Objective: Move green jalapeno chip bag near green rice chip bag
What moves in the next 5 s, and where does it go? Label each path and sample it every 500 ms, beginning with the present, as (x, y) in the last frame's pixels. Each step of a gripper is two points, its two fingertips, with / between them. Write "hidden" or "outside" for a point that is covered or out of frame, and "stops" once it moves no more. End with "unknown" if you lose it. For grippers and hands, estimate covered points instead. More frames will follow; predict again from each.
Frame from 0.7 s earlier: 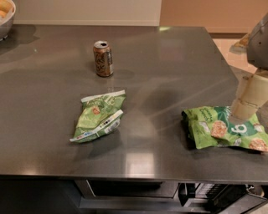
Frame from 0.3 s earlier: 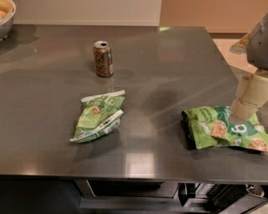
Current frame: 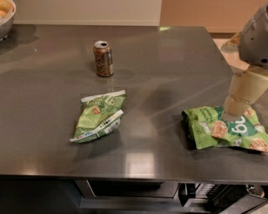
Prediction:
green jalapeno chip bag: (100, 116) (100, 116) (100, 116) (100, 116) (100, 116) (100, 116) (100, 116) (108, 111) (123, 101) (144, 89) (169, 83)
robot gripper with beige fingers: (227, 118)/(224, 49) (198, 120)/(194, 54) (166, 127)/(164, 65) (136, 137)/(137, 76) (113, 145)/(117, 83) (109, 145)/(111, 93) (109, 127)/(110, 114) (117, 116)/(118, 107) (132, 101)/(132, 94) (153, 86)/(153, 80) (180, 79)/(179, 73)

